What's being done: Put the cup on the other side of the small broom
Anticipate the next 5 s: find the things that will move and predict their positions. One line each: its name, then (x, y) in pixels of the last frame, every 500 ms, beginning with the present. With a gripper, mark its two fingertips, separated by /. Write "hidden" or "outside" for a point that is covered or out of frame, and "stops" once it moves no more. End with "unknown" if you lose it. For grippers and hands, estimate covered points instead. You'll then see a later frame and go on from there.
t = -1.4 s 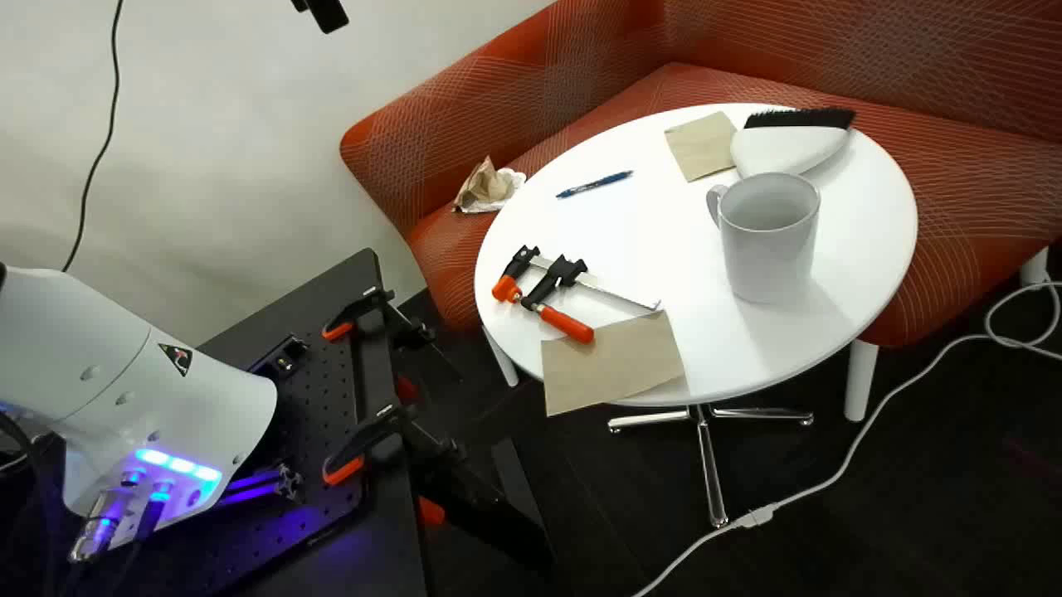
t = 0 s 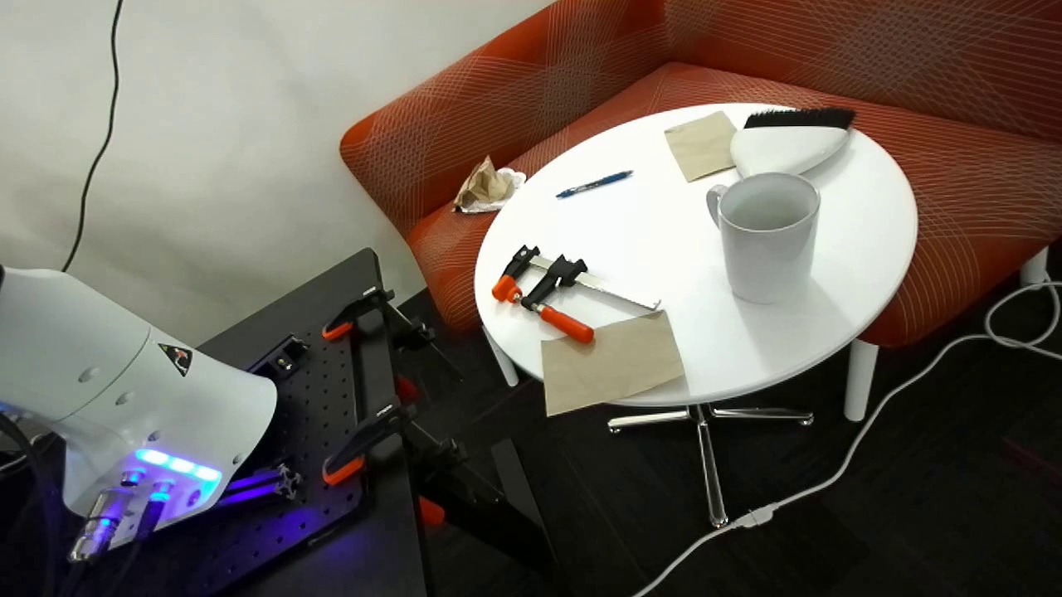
gripper: outside outside (689, 6)/outside (705, 41)/(672, 5) (717, 60)/(688, 19) (751, 131)/(730, 80) (764, 161)/(751, 109) (767, 186)/(759, 133) (776, 211)/(771, 159) (783, 223)/(779, 183) (780, 212)/(779, 202)

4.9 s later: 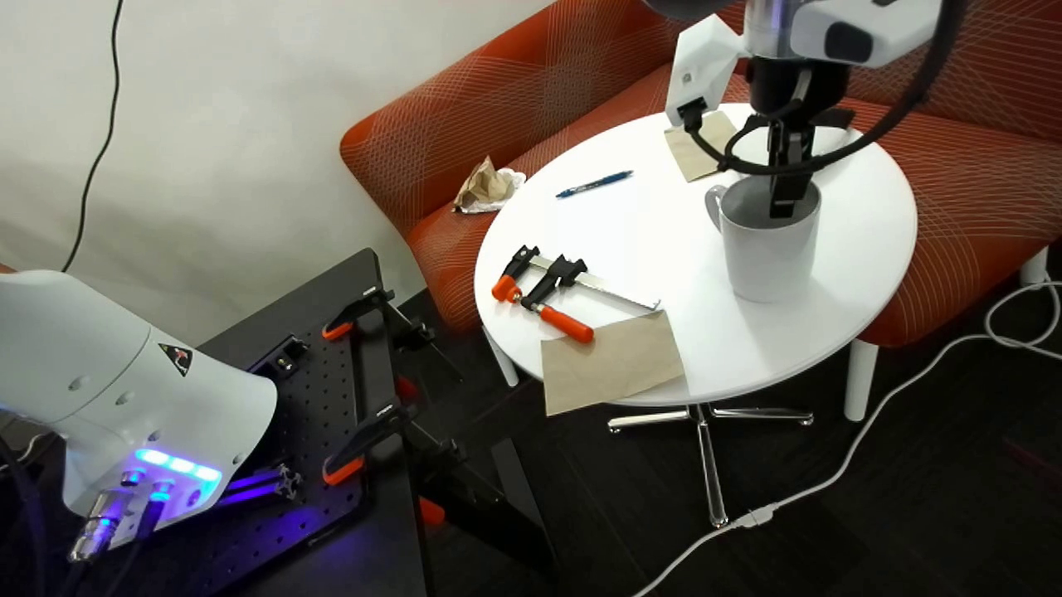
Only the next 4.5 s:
white mug: (768, 235) (768, 238) (730, 214) (672, 178) (660, 164) (660, 156) (671, 158) (680, 164) (680, 172) (679, 176)
gripper: (783, 215)/(781, 197) (771, 213)/(770, 207) (758, 189)/(756, 184) (670, 154)/(668, 150) (619, 144)/(616, 142) (639, 142)/(635, 140) (660, 143)/(655, 142) (661, 151)/(656, 150) (666, 156)/(657, 154) (686, 132)/(650, 125)

